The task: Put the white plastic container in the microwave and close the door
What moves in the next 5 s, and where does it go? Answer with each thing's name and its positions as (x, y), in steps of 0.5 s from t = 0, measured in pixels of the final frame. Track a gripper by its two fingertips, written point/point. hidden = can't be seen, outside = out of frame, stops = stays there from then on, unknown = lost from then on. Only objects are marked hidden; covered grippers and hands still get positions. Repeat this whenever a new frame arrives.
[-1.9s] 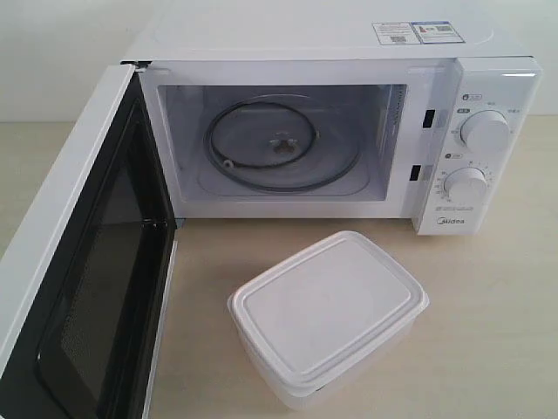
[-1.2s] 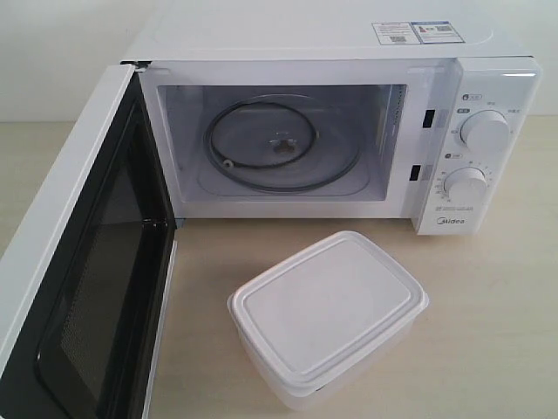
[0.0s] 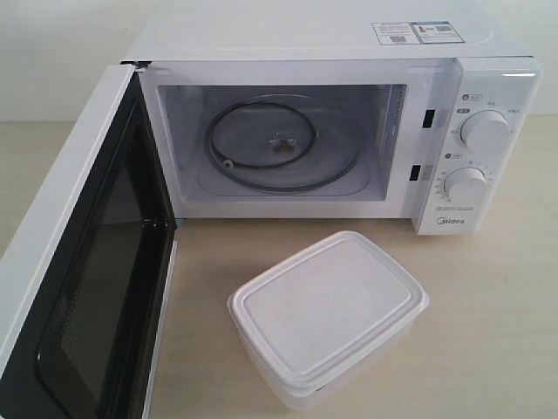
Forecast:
robot's right gripper: outside outside outside outside outside outside outside (517, 185)/(517, 185) (470, 235)/(470, 234) (414, 291)/(414, 291) (413, 343)/(413, 342)

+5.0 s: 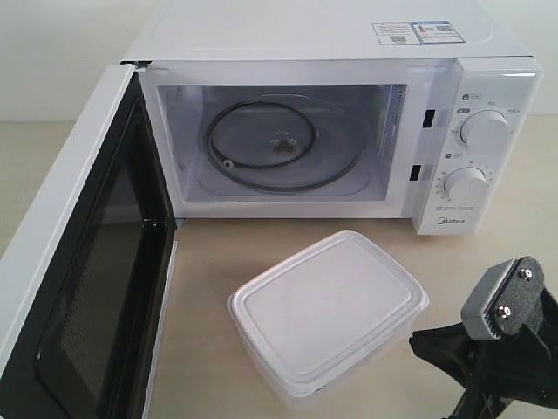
white plastic container: (327, 317) (313, 303) (293, 291) (285, 287) (285, 287) (285, 287) (285, 287) (285, 287) (285, 287) (283, 288) (280, 290)
robot's right gripper: (413, 341)/(413, 341) (395, 287)/(395, 287) (357, 279)/(357, 279) (367, 262)/(367, 262) (383, 270)/(383, 270) (370, 278)/(370, 278) (359, 287)/(360, 288) (350, 282)/(367, 308) (332, 271)/(351, 296) (324, 277)/(345, 301) (328, 282)/(341, 297)

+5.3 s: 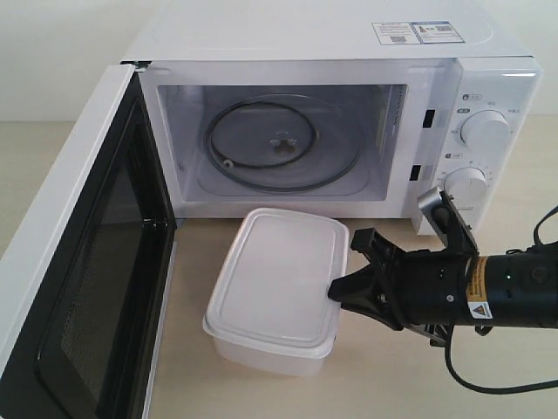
white plastic container: (277, 291) (259, 274) (278, 227) (289, 187) (288, 160) (299, 140) (280, 134) (271, 133) (273, 136) (281, 144) (282, 145)
robot's right gripper: (331, 290)/(336, 295) (321, 272)/(325, 276) (299, 239)/(304, 245) (320, 197)/(323, 205) (299, 178)/(302, 185) (322, 156)/(325, 163) (294, 140)/(297, 147) (291, 140)/(294, 146) (288, 131)/(298, 150) (282, 143)/(290, 158) (270, 172)/(270, 172)

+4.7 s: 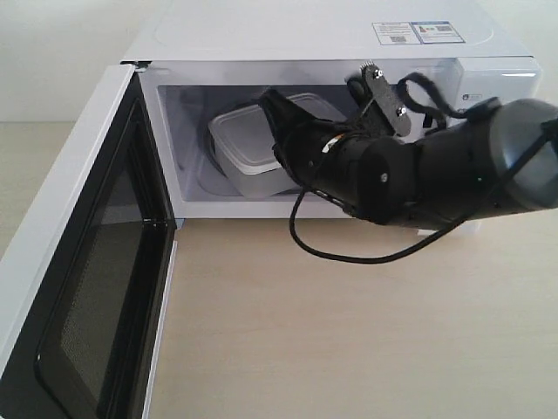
robot's right gripper: (279, 145)/(280, 145) (236, 202)/(236, 202) (251, 200)/(251, 200) (263, 164)/(263, 164) (256, 183)/(256, 183) (327, 223)/(327, 223) (537, 162)/(537, 162) (553, 162)/(553, 162) (547, 170)/(547, 170) outside outside

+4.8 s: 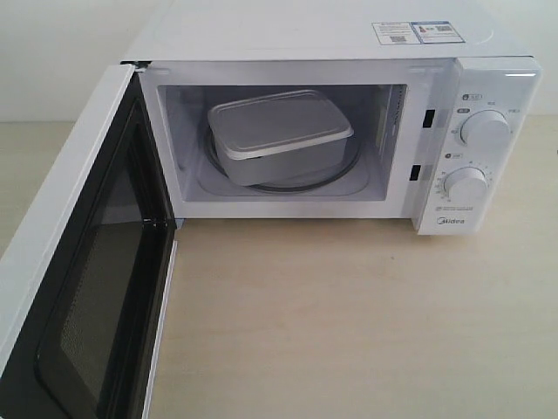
microwave door: (91, 271) (91, 271) (91, 271) (91, 271) (91, 271) (164, 257) (237, 244) (283, 206) (292, 167) (290, 155) (290, 155)
robot's left gripper: outside outside outside outside (17, 245)/(20, 246) (96, 217)/(99, 218) (188, 202)/(191, 203) (269, 133)/(272, 134) (284, 121)/(288, 121) (282, 121)/(285, 121) (281, 116)/(285, 116)
robot's right gripper: outside outside outside outside outside outside outside outside (536, 144)/(536, 144) (489, 137)/(489, 137) (396, 116)/(396, 116)

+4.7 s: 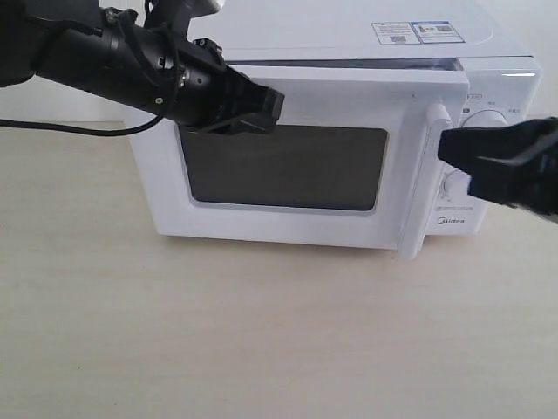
robot's left gripper: (281, 119)/(284, 119) (282, 115)/(285, 116) (279, 112)/(282, 113) (238, 130)/(242, 131) (119, 184)/(122, 186) (17, 252)/(20, 254) outside outside outside outside outside
robot's right gripper: (444, 136)/(444, 136) (391, 128)/(391, 128) (399, 125)/(399, 125) (406, 113)/(406, 113) (391, 116)/(391, 116) (408, 102)/(408, 102) (402, 84)/(402, 84) (402, 80)/(402, 80) (416, 90)/(416, 89) (398, 113)/(398, 113) (423, 121)/(423, 121)

